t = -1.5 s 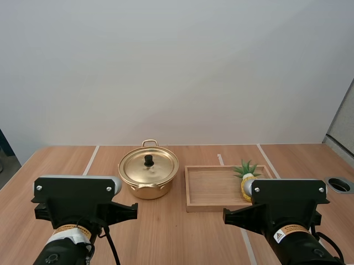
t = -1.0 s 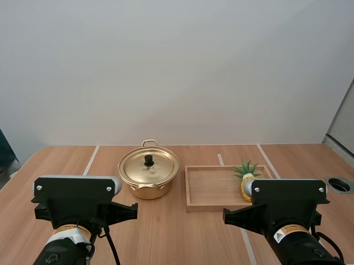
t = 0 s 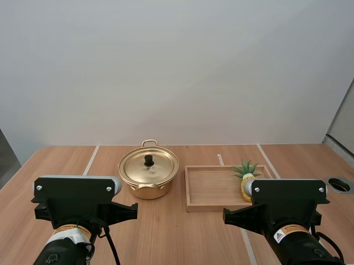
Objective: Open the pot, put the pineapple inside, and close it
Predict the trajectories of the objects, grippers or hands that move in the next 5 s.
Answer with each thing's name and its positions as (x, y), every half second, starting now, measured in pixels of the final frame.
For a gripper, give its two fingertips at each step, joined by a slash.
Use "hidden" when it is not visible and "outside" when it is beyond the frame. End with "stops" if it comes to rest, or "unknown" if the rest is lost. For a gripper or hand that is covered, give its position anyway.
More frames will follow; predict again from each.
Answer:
robot's left gripper: (103, 187)/(103, 187) (103, 187)/(103, 187) (103, 187)/(103, 187) (103, 187)/(103, 187) (103, 187)/(103, 187) (103, 187)/(103, 187) (103, 187)/(103, 187) (103, 187)/(103, 187) (103, 187)/(103, 187) (103, 186)/(103, 186) (91, 122)/(91, 122)
robot's right gripper: (256, 198)/(256, 198) (256, 198)/(256, 198) (256, 198)/(256, 198) (256, 198)/(256, 198) (256, 198)/(256, 198) (256, 198)/(256, 198) (256, 198)/(256, 198) (256, 198)/(256, 198) (256, 198)/(256, 198) (257, 194)/(257, 194) (282, 131)/(282, 131)

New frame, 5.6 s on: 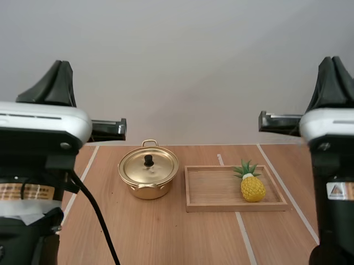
robot's left gripper: (65, 68)/(65, 68) (46, 16)/(46, 16) outside (104, 31)/(104, 31) (124, 66)/(124, 66) (125, 81)/(130, 82) (118, 78)/(148, 85) (127, 98)/(153, 103) (133, 130)/(156, 134) (138, 147)/(160, 151) (140, 154)/(161, 158)
robot's right gripper: (330, 65)/(330, 65) (317, 14)/(317, 14) (305, 16)/(305, 16) (296, 42)/(296, 42) (297, 55)/(297, 55) (296, 64)/(296, 64) (295, 70)/(295, 70) (293, 70)/(293, 70) (292, 74)/(292, 74) (292, 77)/(292, 77) (291, 78)/(291, 78)

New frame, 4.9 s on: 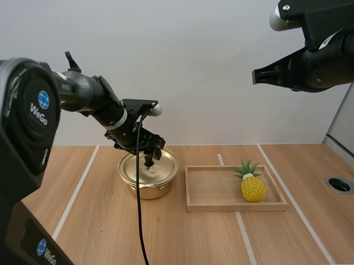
gold pot lid with black knob: (149, 165) (149, 165) (149, 165) (148, 165) (144, 147) (128, 65) (114, 0) hidden hidden hidden hidden
robot's left gripper: (139, 153)/(161, 157) (141, 156)/(161, 161) (141, 157)/(161, 162) (146, 158)/(156, 160) (147, 147)/(155, 149) (137, 65)/(147, 67) outside outside stops
robot's right gripper: (291, 78)/(291, 78) (291, 78)/(291, 78) (291, 78)/(291, 78) (290, 79)/(290, 79) (290, 80)/(290, 80) (290, 84)/(290, 84) (283, 83)/(283, 83) (274, 84)/(274, 84) (264, 113)/(264, 113) (262, 120)/(264, 120) (247, 126)/(278, 122)

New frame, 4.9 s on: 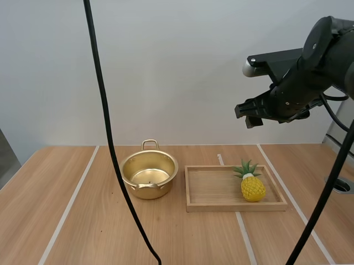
toy pineapple: (251, 183) (251, 183) (251, 183) (251, 183) (251, 183) (252, 183) (251, 135) (253, 79) (235, 67) (183, 78) (147, 104)
robot's right gripper: (248, 124)/(279, 120) (245, 139)/(274, 136) (243, 173)/(270, 170) (241, 185)/(266, 181) (240, 192)/(264, 188) (241, 193)/(262, 190) (240, 148)/(262, 146) (241, 87)/(268, 85) (229, 79)/(256, 78) (170, 90)/(194, 83) (140, 119)/(161, 109)

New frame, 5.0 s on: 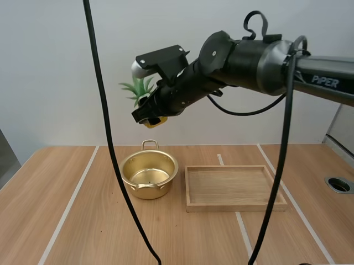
toy pineapple: (147, 104) (148, 130) (150, 153) (153, 166) (152, 169) (151, 170) (150, 170) (149, 170) (151, 172) stops
robot's right gripper: (140, 119)/(161, 109) (141, 146)/(159, 137) (142, 165)/(160, 156) (148, 181)/(165, 171) (150, 185)/(167, 175) (150, 187)/(166, 176) (150, 187)/(166, 176) (149, 189)/(165, 179) (149, 189)/(165, 177) (144, 181)/(162, 170) (135, 112)/(158, 103)

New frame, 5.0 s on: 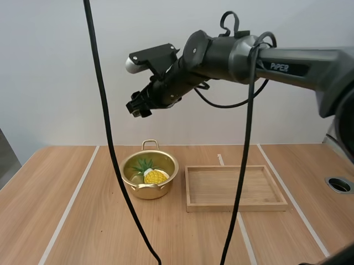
gold pot lid with black knob: hidden hidden hidden hidden (139, 35) (140, 65) (141, 120) (145, 148) (147, 158) (148, 162) (149, 165)
robot's left gripper: outside outside outside outside outside (137, 55)/(147, 59) (142, 111)/(150, 115) (145, 143)/(153, 146) (147, 149)/(154, 152) (149, 156)/(156, 159) (150, 158)/(157, 161)
robot's right gripper: (135, 112)/(158, 103) (211, 54)/(241, 50) (264, 7)/(266, 7) (289, 8)/(290, 8) (292, 40)/(292, 40) (288, 45)/(288, 45) (288, 47)/(288, 47) (285, 54)/(285, 54) stops

